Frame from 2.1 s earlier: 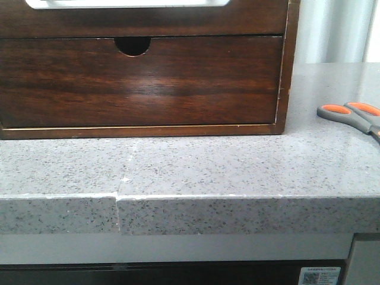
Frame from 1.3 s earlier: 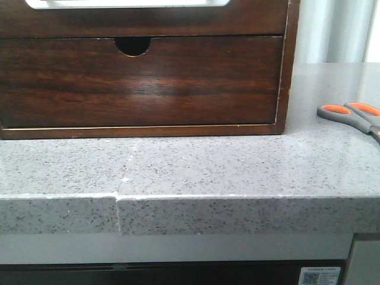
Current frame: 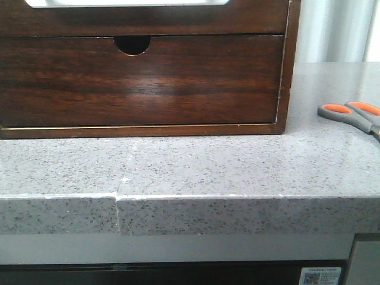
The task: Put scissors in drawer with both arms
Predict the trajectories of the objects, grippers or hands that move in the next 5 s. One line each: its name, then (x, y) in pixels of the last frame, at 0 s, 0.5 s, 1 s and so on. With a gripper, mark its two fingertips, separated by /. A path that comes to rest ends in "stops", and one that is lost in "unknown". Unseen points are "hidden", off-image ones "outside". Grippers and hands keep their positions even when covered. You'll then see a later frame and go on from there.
left gripper: outside outside outside outside outside outside outside (80, 10)/(83, 0) (68, 7)/(70, 0) (58, 5)/(60, 0) outside

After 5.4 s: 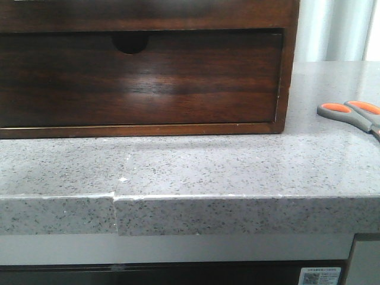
wooden drawer with white handle: (144, 11) (148, 11) (157, 10) (157, 10) (160, 25) stops
right gripper: outside outside outside outside outside outside outside outside (341, 92)/(379, 95) (339, 115)/(379, 116) (346, 134)/(379, 134)

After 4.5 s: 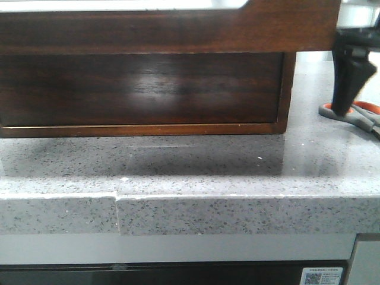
right gripper: (339, 115)/(379, 116) (346, 134)/(379, 134) (370, 137)/(379, 137) (376, 137)/(379, 137) outside outside outside outside outside outside outside

